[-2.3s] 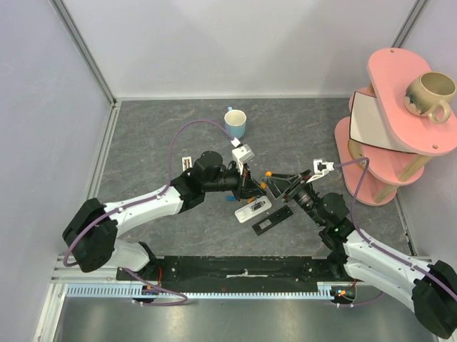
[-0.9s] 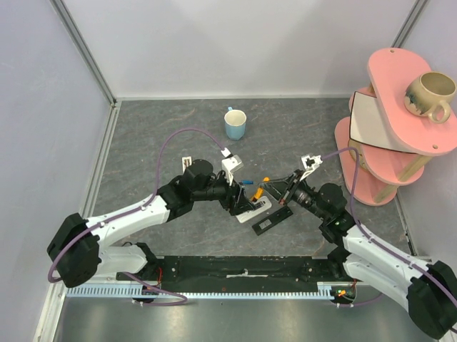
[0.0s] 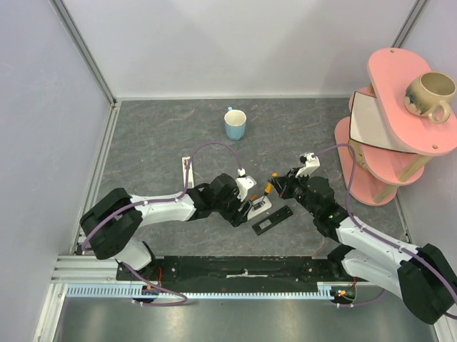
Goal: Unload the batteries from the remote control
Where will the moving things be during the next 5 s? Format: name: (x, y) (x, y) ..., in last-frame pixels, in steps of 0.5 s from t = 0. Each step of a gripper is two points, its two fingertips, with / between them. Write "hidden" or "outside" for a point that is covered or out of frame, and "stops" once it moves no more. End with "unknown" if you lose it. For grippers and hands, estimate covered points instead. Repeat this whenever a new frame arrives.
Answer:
robot's right gripper: (272, 178)/(272, 178) (270, 177)/(270, 177) (273, 175)/(273, 175) (276, 175)/(276, 175) (273, 175)/(273, 175) (270, 174)/(270, 174) (259, 178)/(259, 178) (266, 178)/(266, 178) (273, 181)/(273, 181) (274, 180)/(274, 180) (276, 172)/(276, 172)

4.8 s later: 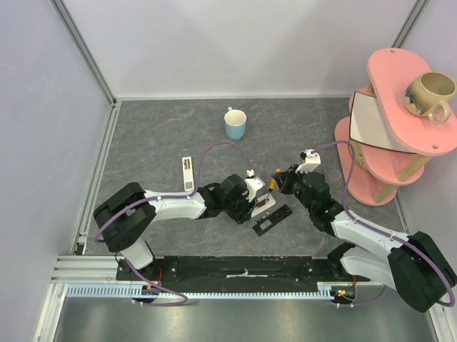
orange-handled screwdriver: (272, 185) (273, 185) (273, 184) (270, 184) (268, 183) (266, 188) (269, 188) (271, 189) (267, 194) (271, 190) (271, 187)
robot's right gripper: (276, 174)/(276, 174) (277, 173)/(277, 173) (276, 174)/(276, 174) (271, 173)/(271, 173) (269, 173)/(269, 173) (269, 174)/(269, 174) (268, 176)/(268, 176) (273, 179)/(273, 179) (272, 184)/(272, 184) (273, 179)/(273, 179) (273, 174)/(273, 174)

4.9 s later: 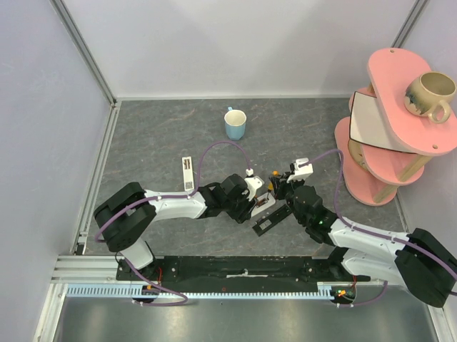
orange-handled screwdriver: (271, 187) (271, 187) (270, 186) (269, 184) (267, 188) (268, 190) (267, 190) (269, 189) (272, 189) (266, 196) (272, 194)
robot's right gripper: (273, 175)/(273, 175) (274, 175)/(274, 175) (273, 174)/(273, 174) (269, 171)/(269, 171) (267, 177)/(267, 177) (269, 177)/(269, 177) (265, 177)/(265, 177) (269, 179)/(269, 179) (276, 178)/(276, 178) (268, 186)/(268, 186) (277, 182)/(277, 182)

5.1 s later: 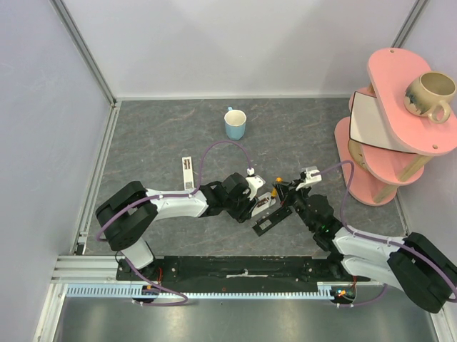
orange-handled screwdriver: (273, 193) (269, 186) (272, 186) (272, 186) (271, 185) (273, 187) (265, 190) (262, 191) (265, 185) (264, 188) (264, 191)
robot's right gripper: (276, 181)/(276, 181) (272, 174)/(272, 174) (276, 174)/(276, 174) (275, 174)/(275, 174) (274, 174)/(274, 174) (275, 177)/(275, 177) (266, 180)/(266, 180) (264, 180)/(264, 180) (269, 174)/(269, 174) (266, 176)/(266, 176) (266, 180)/(266, 180)

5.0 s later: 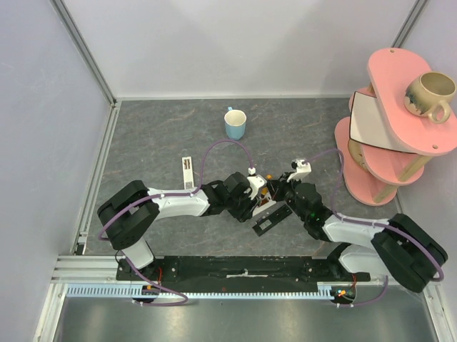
orange-handled screwdriver: (264, 191) (269, 191) (273, 188) (273, 187) (272, 186) (268, 187) (263, 188) (262, 186) (258, 190) (249, 195) (250, 190)
robot's left gripper: (243, 208)/(250, 216) (243, 208)/(251, 216) (243, 208)/(251, 216) (243, 208)/(251, 216) (244, 208)/(251, 216) (244, 208)/(251, 216) (244, 208)/(251, 216) (239, 208)/(248, 218) (225, 194)/(238, 206) (219, 191)/(233, 201) (219, 191)/(232, 201)
robot's right gripper: (266, 180)/(266, 180) (272, 180)/(272, 180) (277, 177)/(277, 177) (278, 172)/(278, 172) (276, 175)/(276, 175) (271, 176)/(271, 176) (265, 176)/(265, 176) (265, 173)/(265, 173) (261, 179)/(261, 179) (249, 183)/(249, 183) (252, 178)/(252, 178)

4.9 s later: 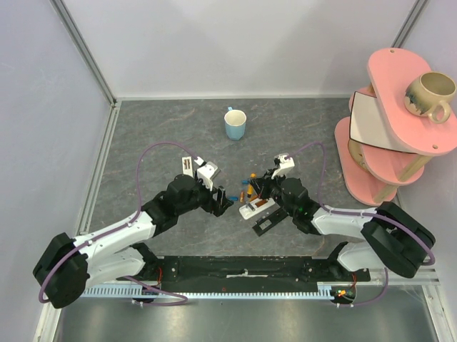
orange-handled screwdriver: (250, 190) (253, 189) (253, 190) (253, 194) (251, 194) (250, 192) (251, 186) (249, 185) (234, 192) (212, 205) (196, 214)
robot's left gripper: (219, 190)/(232, 201) (219, 192)/(232, 202) (219, 193)/(232, 204) (219, 194)/(232, 204) (219, 194)/(232, 205) (219, 194)/(233, 204) (219, 195)/(233, 205) (219, 195)/(233, 205) (208, 186)/(223, 196) (196, 182)/(213, 190) (195, 183)/(213, 190)
robot's right gripper: (251, 178)/(251, 178) (255, 177)/(255, 177) (252, 179)/(252, 179) (253, 183)/(253, 183) (250, 183)/(250, 183) (249, 180)/(249, 180) (252, 175)/(252, 175) (252, 173)/(252, 173) (232, 183)/(232, 183) (210, 194)/(214, 193) (210, 192)/(223, 187)

